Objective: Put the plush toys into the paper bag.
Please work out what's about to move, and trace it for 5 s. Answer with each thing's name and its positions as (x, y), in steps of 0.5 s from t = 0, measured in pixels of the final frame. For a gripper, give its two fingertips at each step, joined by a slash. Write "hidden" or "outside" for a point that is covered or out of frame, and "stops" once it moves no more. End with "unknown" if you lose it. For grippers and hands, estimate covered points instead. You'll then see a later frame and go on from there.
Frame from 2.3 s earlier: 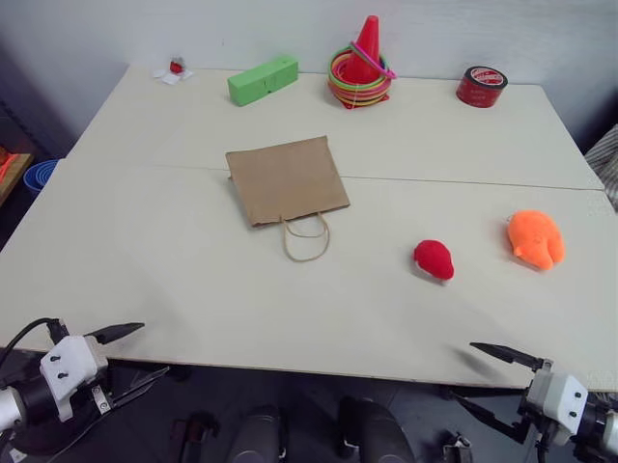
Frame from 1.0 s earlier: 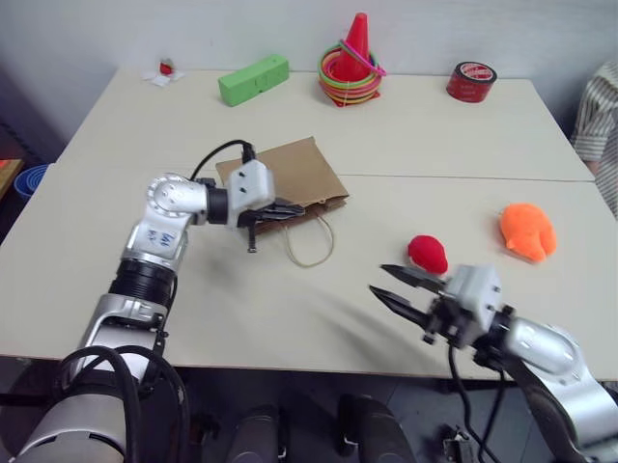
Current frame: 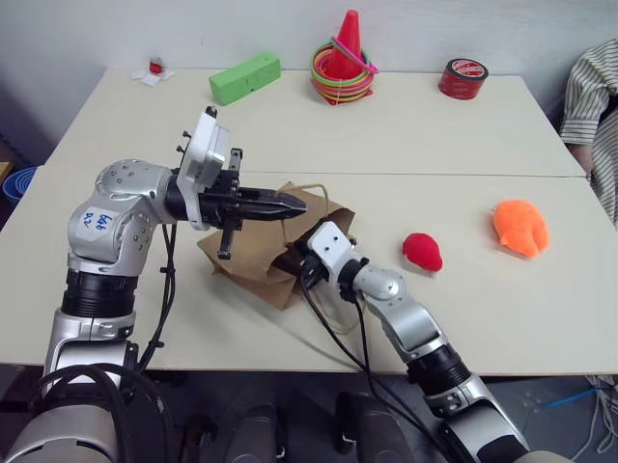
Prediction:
brown paper bag: (277, 245) (273, 226) (280, 228) (290, 237) (300, 243) (299, 243) (297, 244) (293, 245) (289, 246) stops
orange plush toy: (520, 228) (516, 227) (519, 228) (523, 229) (531, 234) (528, 231) (525, 228) (471, 232) (357, 247) (310, 255) (301, 256)
left gripper: (307, 205)/(307, 208) (285, 114)/(285, 120) (294, 121)/(294, 126) (311, 152)/(311, 157) (323, 179)/(323, 184) (322, 180)/(322, 185) (322, 180)/(322, 185) (324, 181)/(324, 186) (333, 184)/(333, 189) (337, 187)/(337, 192) (318, 188)/(318, 192)
right gripper: (282, 246)/(273, 255) (295, 257)/(287, 262) (335, 256)/(320, 269) (380, 250)/(355, 275) (468, 257)/(429, 287) (489, 241)/(462, 264) (510, 224)/(495, 242) (474, 222)/(465, 236) (357, 234)/(352, 249) (309, 237)/(303, 261) (404, 246)/(382, 278)

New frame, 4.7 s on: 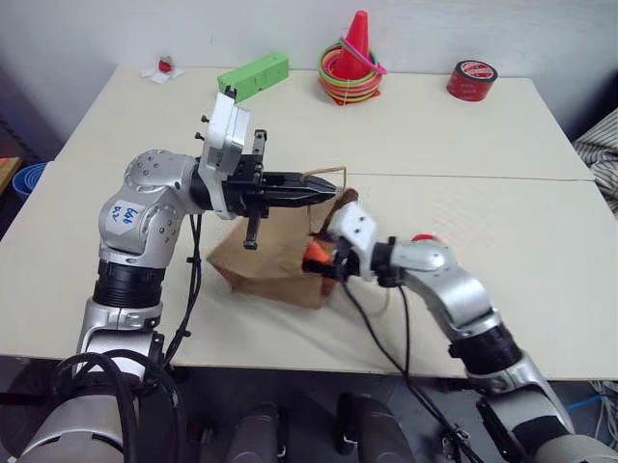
brown paper bag: (285, 249) (289, 247) (278, 254) (282, 253) (277, 253) (272, 250) (276, 245) (274, 245) (274, 254) (343, 219) (346, 213)
orange plush toy: (309, 256) (295, 257) (286, 262) (290, 262) (291, 262) (295, 261) (293, 254) (292, 254) (288, 265) (348, 240) (339, 237)
red plush toy: (426, 254) (431, 256) (422, 252) (403, 254) (347, 251) (309, 240) (300, 235) (299, 237) (303, 243) (373, 217) (361, 217)
left gripper: (337, 188)/(337, 193) (306, 187)/(306, 192) (305, 192)/(305, 197) (310, 191)/(310, 196) (319, 189)/(319, 194) (324, 190)/(324, 195) (303, 187)/(303, 192) (308, 194)/(308, 198) (309, 192)/(309, 197) (323, 137)/(323, 142) (300, 132)/(306, 159)
right gripper: (309, 235)/(300, 266) (467, 253)/(436, 286) (455, 236)/(421, 265) (392, 241)/(379, 260) (334, 241)/(329, 257) (298, 233)/(295, 249) (352, 235)/(341, 264) (349, 234)/(335, 258) (369, 272)/(368, 276) (445, 195)/(443, 198) (428, 193)/(425, 197)

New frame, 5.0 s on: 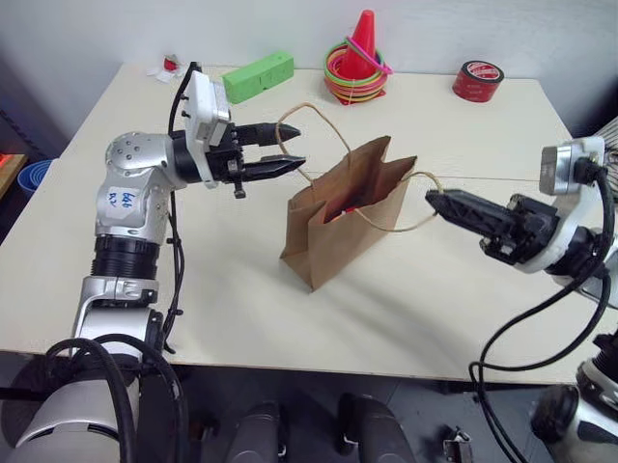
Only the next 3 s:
brown paper bag: (346, 213) (345, 213) (345, 213) (348, 214) (367, 234) (365, 263) (363, 262)
orange plush toy: (339, 237) (339, 237) (339, 237) (341, 238) (351, 252) (348, 269) (347, 267)
left gripper: (300, 132)/(306, 159) (284, 160)/(298, 199) (287, 196)/(306, 238) (309, 204)/(326, 227) (326, 228)/(328, 231) (321, 237)/(323, 241) (267, 226)/(271, 262)
right gripper: (428, 193)/(425, 197) (420, 234)/(416, 240) (404, 274)/(401, 281) (438, 267)/(423, 293) (499, 258)/(459, 312) (508, 270)/(469, 326) (516, 257)/(485, 313)

